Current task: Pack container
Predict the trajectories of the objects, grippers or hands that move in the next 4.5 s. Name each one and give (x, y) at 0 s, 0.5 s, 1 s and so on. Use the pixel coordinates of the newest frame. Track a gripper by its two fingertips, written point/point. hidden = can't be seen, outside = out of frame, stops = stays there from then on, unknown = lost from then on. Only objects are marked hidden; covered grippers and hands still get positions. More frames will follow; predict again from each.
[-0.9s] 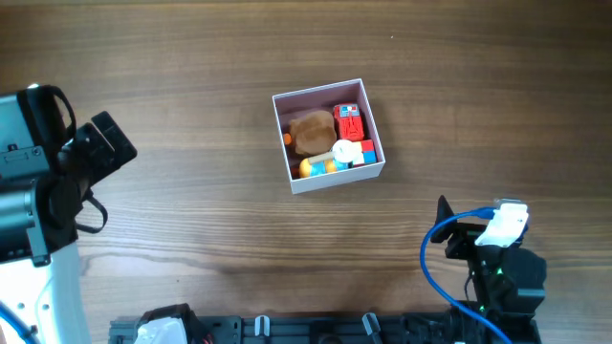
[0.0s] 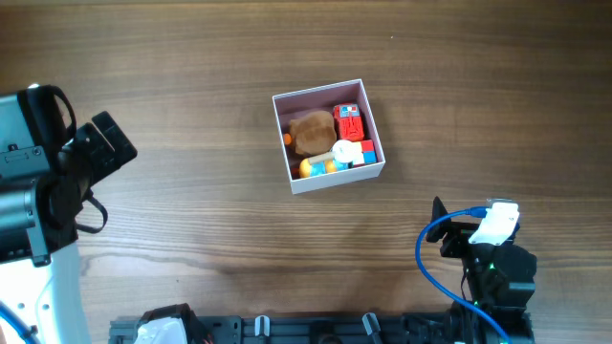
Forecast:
robot's left gripper: (54, 169)/(113, 135) (53, 169)/(112, 135) (78, 165)/(133, 137) (151, 197)/(196, 185) stops

